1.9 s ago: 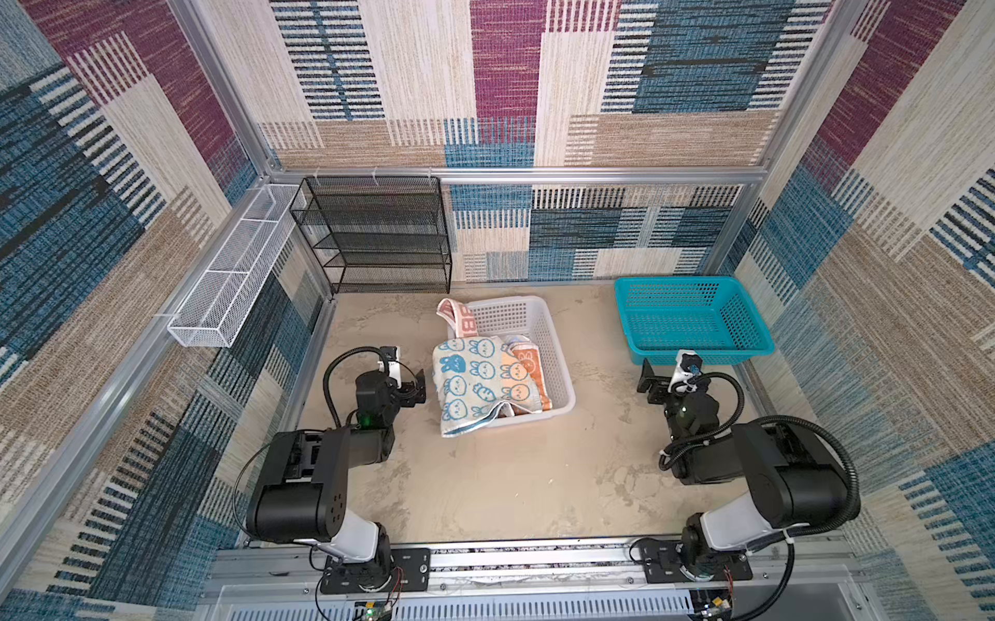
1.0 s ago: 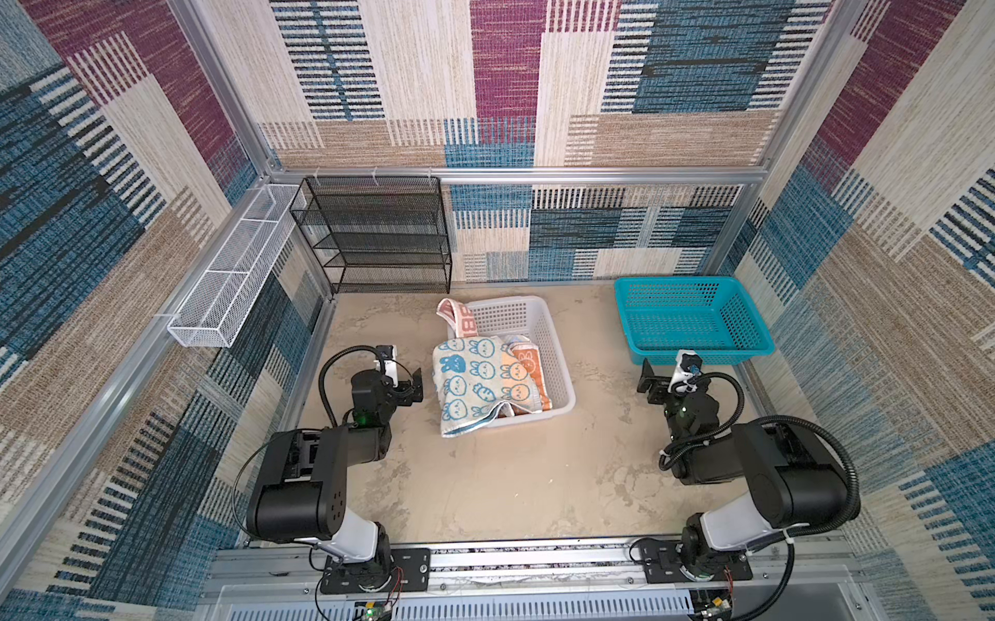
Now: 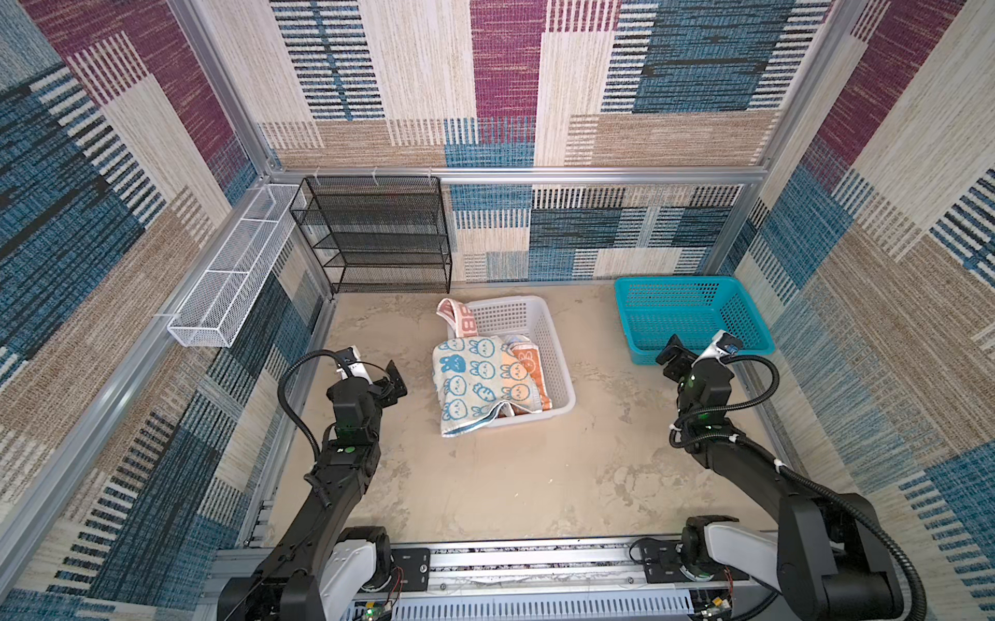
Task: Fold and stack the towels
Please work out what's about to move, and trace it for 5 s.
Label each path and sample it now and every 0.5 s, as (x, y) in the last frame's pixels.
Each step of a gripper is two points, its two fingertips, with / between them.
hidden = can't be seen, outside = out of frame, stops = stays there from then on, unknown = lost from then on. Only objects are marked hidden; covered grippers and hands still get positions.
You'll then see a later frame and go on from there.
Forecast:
blue and cream bunny towel: (483, 382) (483, 382) (483, 382) (472, 383) (461, 383) (454, 384) (453, 386) (451, 387) (445, 387) (435, 389) (441, 382)
white plastic basket: (507, 362) (507, 362) (507, 362) (487, 360) (467, 358) (456, 359) (456, 360) (456, 360) (453, 360) (449, 360) (438, 361)
orange lettered towel: (496, 362) (496, 362) (496, 362) (478, 362) (460, 362) (449, 363) (449, 363) (449, 363) (447, 363) (443, 363) (431, 365)
robot's left gripper: (351, 377)/(392, 363) (409, 369)/(445, 359) (441, 371)/(473, 360) (443, 382)/(475, 367) (428, 395)/(462, 377) (423, 404)/(459, 388) (436, 412)/(474, 404) (441, 399)/(467, 398) (452, 403)/(467, 403) (449, 390)/(450, 390) (400, 357)/(401, 357)
robot's right gripper: (673, 337)/(710, 357) (611, 324)/(645, 332) (546, 338)/(574, 336) (544, 353)/(554, 351) (511, 334)/(516, 332) (482, 317)/(500, 309) (503, 330)/(536, 316) (530, 354)/(565, 342) (528, 362)/(563, 353) (511, 366)/(542, 360) (456, 377)/(485, 372)

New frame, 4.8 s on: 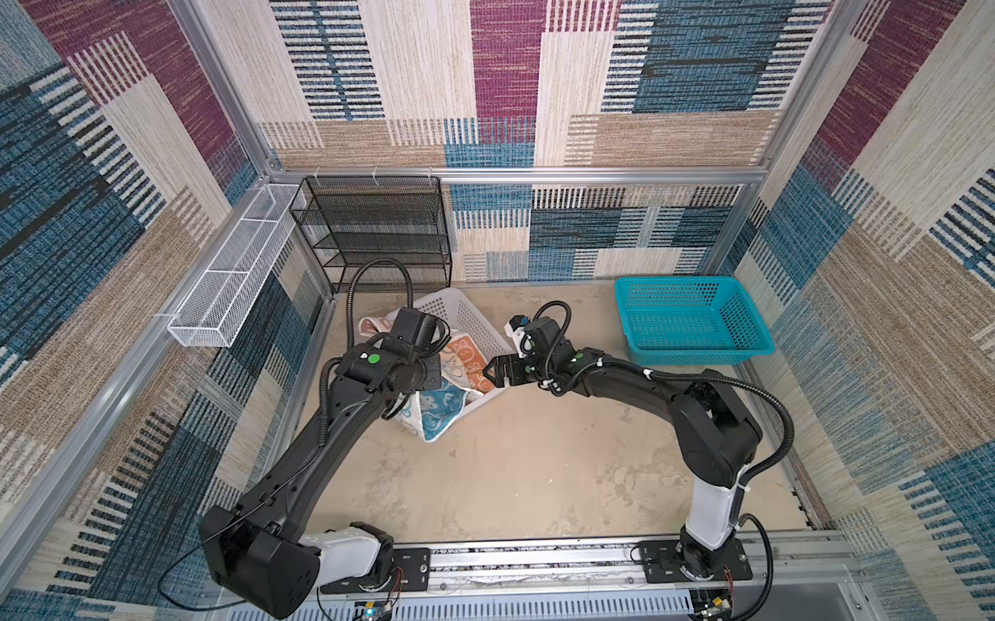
blue and cream bunny towel: (429, 390) (459, 371) (489, 352) (551, 368) (574, 407) (557, 411) (555, 410) (558, 410) (568, 412) (576, 414) (581, 416)
white plastic basket: (446, 360) (425, 361) (405, 363) (396, 363) stops
orange lettered towel: (440, 363) (418, 367) (396, 371) (387, 373) stops
robot's left gripper: (421, 372)/(422, 372) (391, 336)/(392, 336) (501, 274)/(502, 274) (591, 275)/(593, 275) (497, 362)/(498, 362) (474, 357)/(512, 357) (474, 379)/(514, 381) (481, 413)/(521, 414) (485, 415)/(524, 416) (490, 407)/(524, 406) (503, 399)/(525, 397)
robot's right gripper: (482, 373)/(512, 368) (442, 368)/(472, 361) (527, 325)/(559, 324) (603, 324)/(638, 331) (586, 369)/(618, 377) (564, 368)/(592, 375) (554, 370)/(573, 376) (558, 371)/(560, 371) (574, 364)/(575, 364) (587, 364)/(589, 364) (590, 366)/(591, 367)

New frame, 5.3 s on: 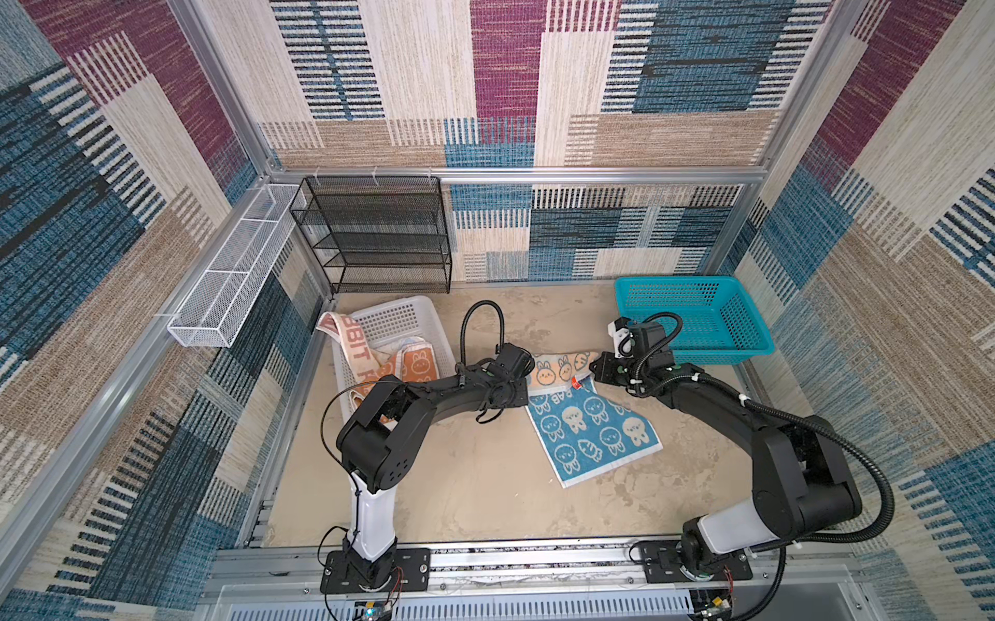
blue and cream bunny towel: (585, 416) (587, 416) (583, 410) (561, 362) (574, 354) (519, 369) (544, 307) (572, 323) (530, 388) (533, 374) (535, 371)
robot's left gripper: (511, 397)/(519, 397) (517, 393)/(518, 393) (506, 354)/(507, 354) (482, 264)/(483, 264) (484, 316)/(486, 316) (485, 274)/(486, 274) (490, 234)/(491, 234) (494, 276)/(495, 276) (483, 264)/(484, 264) (500, 286)/(501, 286) (492, 310)/(493, 310)
robot's right gripper: (590, 366)/(591, 367) (591, 364)/(592, 364) (595, 338)/(596, 338) (608, 283)/(609, 283) (643, 318)/(644, 318) (598, 298)/(599, 298) (598, 253)/(599, 253) (644, 280)/(645, 279) (614, 285)/(616, 285) (582, 291)/(583, 291) (580, 317)/(581, 318)

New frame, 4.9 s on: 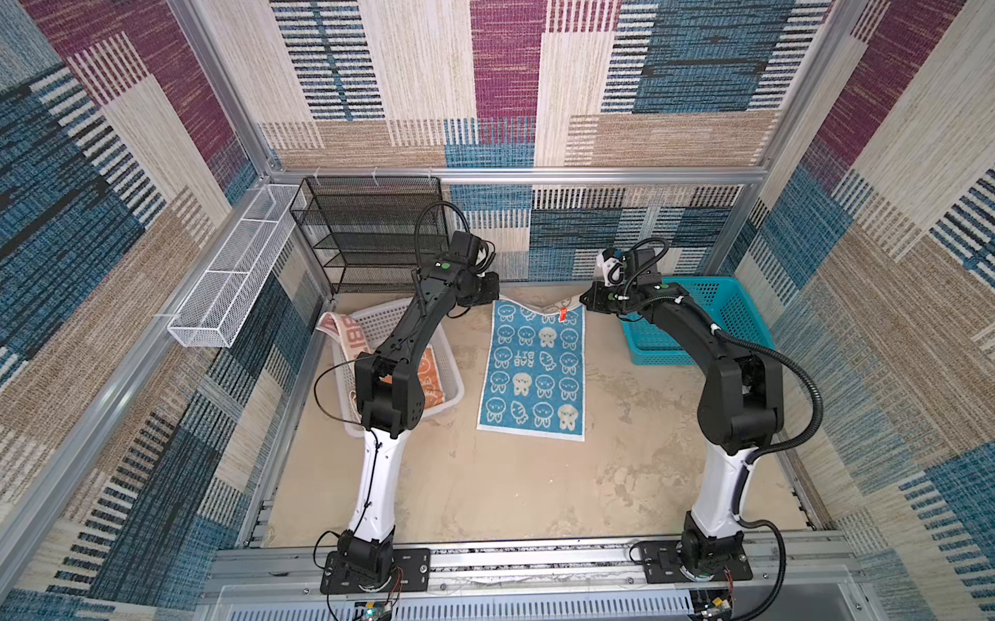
blue and cream bunny towel: (535, 369) (537, 377) (540, 384) (543, 391) (545, 394) (548, 397) (550, 399) (550, 400) (549, 395) stops
robot's left gripper: (495, 296)/(496, 296) (490, 356)/(491, 356) (482, 393)/(483, 393) (496, 410)/(497, 410) (500, 397)/(501, 397) (501, 431)/(502, 431) (510, 413)/(511, 414) (511, 440)/(512, 440) (519, 433)/(520, 433) (503, 417)/(504, 417) (504, 399)/(505, 399)
robot's right gripper: (580, 299)/(581, 299) (579, 366)/(581, 366) (578, 403)/(579, 403) (583, 410)/(584, 410) (589, 382)/(591, 382) (593, 419)/(595, 419) (592, 392)/(593, 393) (598, 416)/(600, 416) (593, 419)/(594, 419) (589, 403)/(590, 404) (593, 387)/(594, 388)

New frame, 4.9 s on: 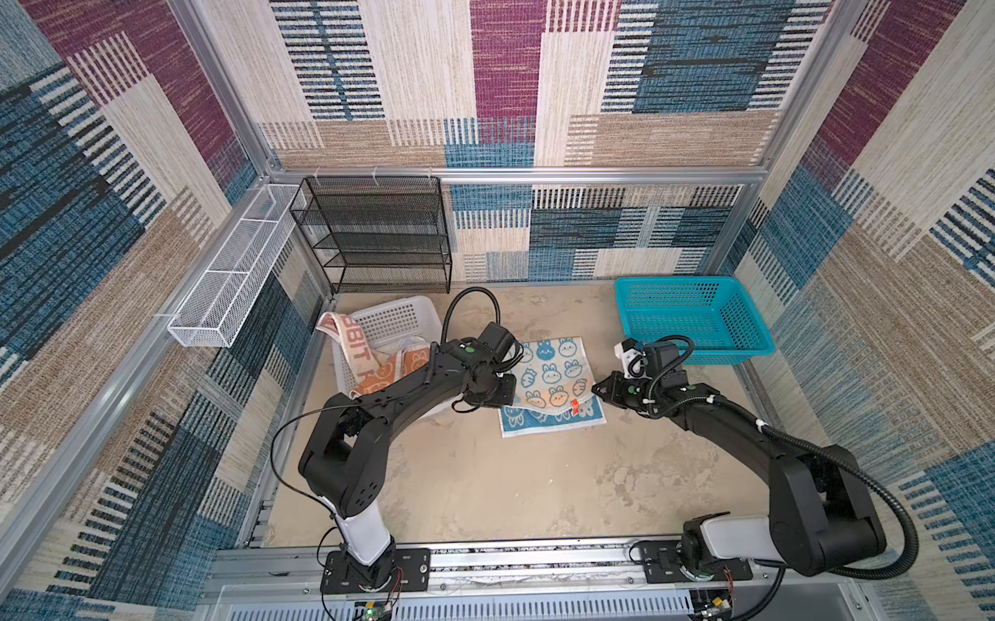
robot's left gripper: (503, 402)/(504, 402) (508, 435)/(509, 435) (503, 421)/(504, 421) (501, 396)/(502, 396) (505, 424)/(506, 424) (491, 420)/(525, 420) (495, 404)/(532, 404) (495, 415)/(532, 415) (487, 417)/(524, 418) (479, 408)/(517, 408) (509, 391)/(545, 389)
robot's right gripper: (592, 389)/(593, 390) (594, 415)/(595, 415) (588, 412)/(589, 413) (588, 384)/(589, 385) (588, 407)/(589, 407) (581, 394)/(597, 400) (580, 367)/(608, 375) (569, 391)/(595, 401) (573, 392)/(597, 401) (574, 392)/(597, 401) (577, 405)/(601, 417)

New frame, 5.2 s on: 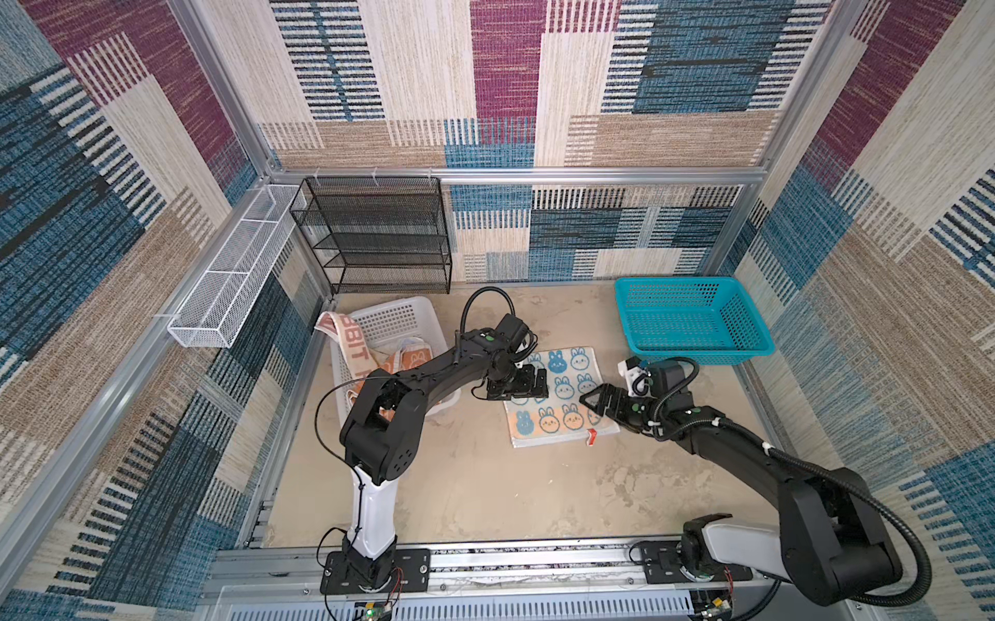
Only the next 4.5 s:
robot's left gripper: (512, 398)/(548, 395) (516, 413)/(551, 411) (514, 415)/(549, 414) (509, 375)/(544, 372) (509, 370)/(542, 363) (497, 367)/(529, 360) (495, 350)/(529, 345) (490, 359)/(524, 354) (485, 367)/(519, 363) (467, 381)/(502, 377)
robot's right gripper: (580, 398)/(605, 410) (567, 333)/(591, 346) (556, 337)/(578, 350) (559, 328)/(581, 340) (560, 329)/(582, 342) (557, 338)/(578, 351) (571, 338)/(594, 344) (575, 348)/(590, 350) (578, 349)/(581, 349) (578, 355)/(579, 355)

